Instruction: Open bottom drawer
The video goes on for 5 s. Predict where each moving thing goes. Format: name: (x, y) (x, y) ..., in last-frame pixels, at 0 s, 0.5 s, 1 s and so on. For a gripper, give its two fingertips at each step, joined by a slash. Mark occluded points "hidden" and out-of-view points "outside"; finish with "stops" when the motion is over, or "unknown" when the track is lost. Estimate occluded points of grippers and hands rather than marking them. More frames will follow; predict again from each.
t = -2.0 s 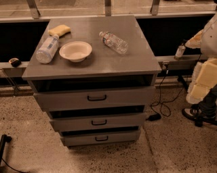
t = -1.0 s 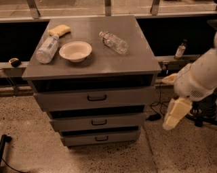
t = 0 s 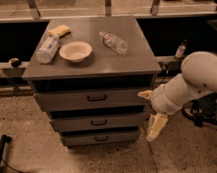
white robot gripper with yellow fingers: (137, 94)/(149, 140) (131, 103)/(139, 148) (130, 107)/(136, 151) (124, 114)/(132, 155) (122, 124)/(131, 162) (119, 128)/(130, 165) (117, 127)/(126, 162) (117, 131)/(124, 164) (117, 132)/(125, 164) (119, 133)/(129, 162) (121, 132)/(131, 159)

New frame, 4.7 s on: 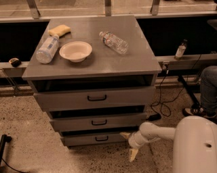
gray drawer with black handle: (101, 137) (101, 137) (101, 137) (101, 137) (101, 139) (101, 143) (101, 146) stops
white robot gripper with yellow fingers: (120, 133)/(131, 161) (122, 131)/(131, 158) (124, 127)/(132, 154) (124, 128)/(131, 153) (123, 133)/(130, 155) (123, 140)/(129, 159) (123, 147)/(127, 164) (122, 153)/(126, 171) (119, 153)/(123, 172) (121, 151)/(124, 163) (123, 148)/(125, 155)

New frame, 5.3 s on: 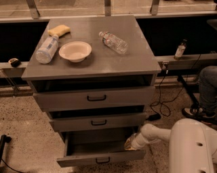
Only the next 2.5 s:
gray drawer with black handle: (101, 147) (101, 148) (101, 149) (102, 151) (102, 153) (102, 154)
white robot gripper with yellow fingers: (124, 146)/(126, 149) (122, 149)/(124, 152) (122, 151)/(124, 154) (121, 154)/(122, 157) (118, 160)/(120, 163) (117, 163)/(118, 166)

